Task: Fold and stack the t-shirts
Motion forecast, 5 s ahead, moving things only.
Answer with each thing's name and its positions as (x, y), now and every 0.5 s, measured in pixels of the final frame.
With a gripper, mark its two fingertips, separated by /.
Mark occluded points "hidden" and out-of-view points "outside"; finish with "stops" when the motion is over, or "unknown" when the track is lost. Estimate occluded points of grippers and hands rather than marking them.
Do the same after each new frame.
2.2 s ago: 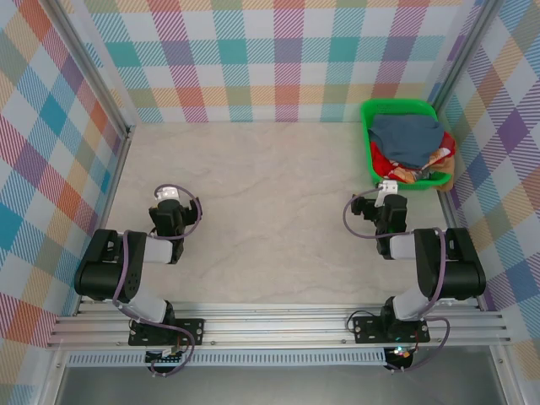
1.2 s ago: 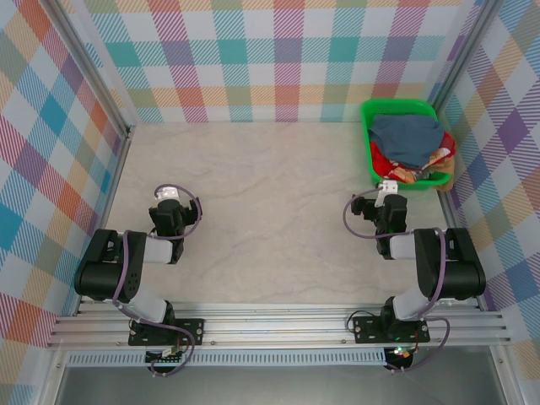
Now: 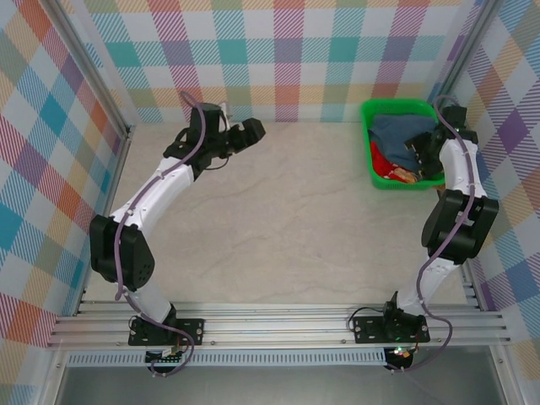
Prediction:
blue t-shirt: (405, 140) (387, 117) (369, 93) (347, 86) (308, 145) (270, 204) (269, 203) (268, 198) (295, 160) (317, 152) (329, 157)
robot's left gripper: (241, 141)/(261, 130) (248, 137)/(266, 127) (245, 135)/(263, 125) (202, 136)/(225, 122) (192, 160)/(215, 146) (233, 217)/(250, 201) (247, 211)/(252, 207) (247, 178)/(247, 178) (240, 110)/(240, 110) (259, 128)/(259, 128) (245, 126)/(246, 126)
robot's right gripper: (408, 149)/(419, 169) (410, 151)/(412, 157) (403, 120)/(403, 120) (334, 28)/(335, 28) (299, 199)/(301, 200) (315, 206)/(325, 211) (307, 216)/(317, 223) (310, 182)/(310, 182) (330, 113)/(330, 113) (349, 114)/(349, 114) (345, 67)/(346, 67)

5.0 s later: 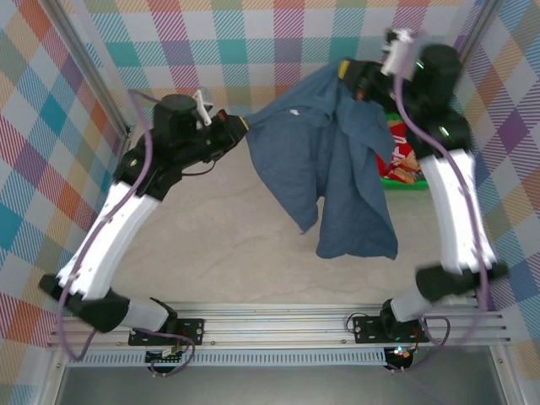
blue t-shirt: (329, 157) (288, 200) (277, 206) (274, 207) (269, 208) (267, 209) (263, 210) (263, 210) (265, 202) stops
robot's left gripper: (245, 126)/(245, 126) (186, 190)/(196, 178) (230, 248)/(244, 238) (230, 249)/(230, 249) (203, 249)/(203, 249) (201, 248)/(201, 248) (200, 248)/(200, 248) (172, 249)/(172, 249) (173, 242)/(173, 242) (163, 254)/(178, 244) (168, 265)/(180, 256)
robot's right gripper: (342, 66)/(344, 66) (293, 151)/(305, 157) (329, 218)/(340, 226) (333, 240)/(340, 247) (325, 243)/(337, 253) (306, 246)/(320, 256) (318, 252)/(318, 252) (341, 166)/(341, 166) (331, 143)/(342, 148) (340, 185)/(352, 191) (319, 218)/(324, 221)

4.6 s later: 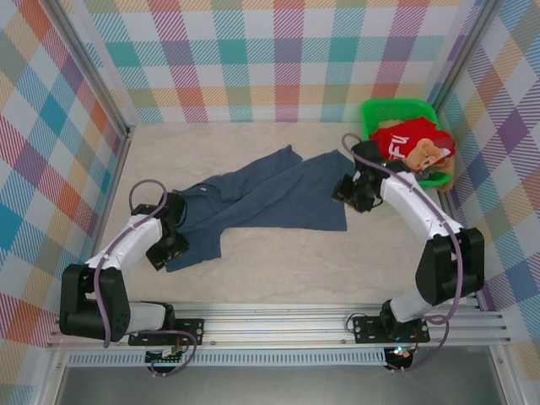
blue t-shirt: (265, 201) (265, 201) (265, 201) (268, 197) (270, 194) (271, 193) (273, 190) (273, 190) (270, 186) (257, 168) (243, 151)
robot's left gripper: (162, 264)/(176, 255) (170, 261)/(182, 252) (177, 253)/(187, 244) (194, 258)/(204, 250) (213, 277)/(225, 270) (222, 273)/(223, 272) (199, 254)/(199, 254) (196, 254)/(196, 253) (196, 248)/(196, 247) (182, 181)/(182, 181) (121, 115)/(121, 114)
robot's right gripper: (337, 198)/(349, 205) (308, 213)/(314, 216) (275, 203)/(280, 206) (292, 187)/(299, 192) (303, 182)/(313, 188) (319, 200)/(330, 207) (350, 211)/(361, 219) (351, 209)/(363, 216) (357, 211)/(357, 211) (340, 151)/(340, 151) (373, 103)/(373, 103)

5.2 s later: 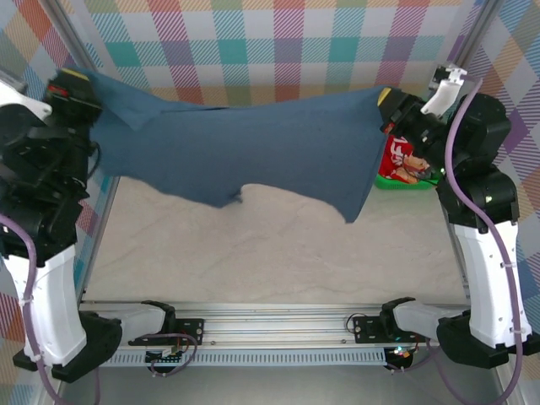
blue t-shirt: (238, 143) (237, 125) (237, 106) (233, 139) (241, 165) (241, 168) (241, 168) (242, 167) (247, 167) (247, 172) (241, 175)
robot's left gripper: (77, 73)/(77, 72) (147, 59)/(147, 59) (99, 7)/(99, 7) (179, 206)/(179, 206) (173, 224)/(178, 214) (182, 211)/(186, 205) (196, 261)/(208, 253) (195, 247)/(195, 247) (189, 210)/(190, 210) (182, 254)/(182, 254) (151, 230)/(151, 230)
robot's right gripper: (383, 91)/(383, 91) (323, 78)/(323, 78) (369, 26)/(370, 26) (335, 158)/(337, 160) (326, 190)/(334, 197) (321, 190)/(329, 195) (335, 203)/(344, 207) (340, 203)/(340, 203) (348, 177)/(348, 177) (348, 193)/(349, 193) (332, 188)/(332, 188)

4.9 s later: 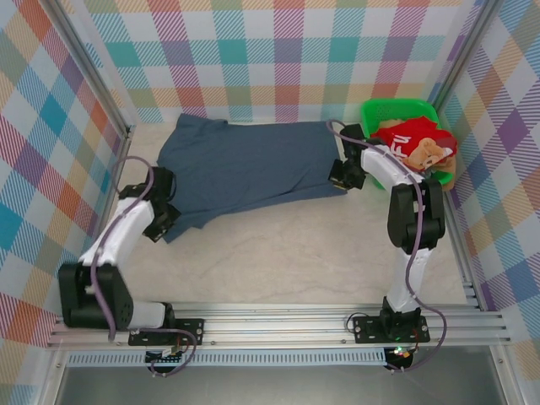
blue t-shirt: (241, 170) (239, 197) (242, 209) (247, 207) (250, 206) (251, 207) (251, 210) (249, 203) (245, 188) (241, 179) (242, 182)
robot's left gripper: (161, 230)/(161, 229) (146, 254)/(146, 254) (171, 244)/(171, 243) (191, 277)/(191, 277) (200, 261)/(200, 261) (213, 283)/(213, 283) (208, 277)/(208, 276) (195, 237)/(195, 237) (186, 206)/(187, 206) (187, 257)/(187, 257) (179, 260)/(179, 260)
robot's right gripper: (338, 186)/(338, 186) (344, 206)/(344, 206) (346, 206)/(346, 207) (358, 214)/(359, 214) (363, 205)/(364, 205) (376, 204)/(376, 204) (359, 216)/(360, 216) (333, 200)/(334, 200) (329, 194)/(329, 194) (336, 208)/(336, 208) (346, 217)/(346, 217)

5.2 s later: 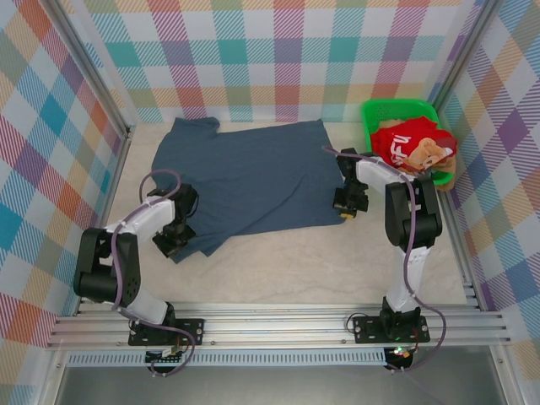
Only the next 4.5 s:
blue t-shirt: (242, 182) (242, 182) (242, 182) (242, 182) (242, 183) (241, 186) (240, 190) (240, 192) stops
robot's left gripper: (174, 252)/(174, 252) (177, 237)/(189, 232) (199, 254)/(212, 252) (212, 251)/(213, 250) (215, 252)/(215, 252) (229, 264)/(229, 264) (244, 264)/(244, 264) (213, 247)/(222, 236) (176, 241)/(182, 234) (164, 234)/(173, 225)
robot's right gripper: (346, 216)/(347, 216) (346, 216)/(347, 216) (345, 216)/(345, 216) (345, 216)/(345, 216) (345, 217)/(345, 217) (345, 217)/(345, 217) (345, 217)/(345, 217) (347, 217)/(347, 217) (351, 219)/(351, 219) (352, 214)/(362, 217)

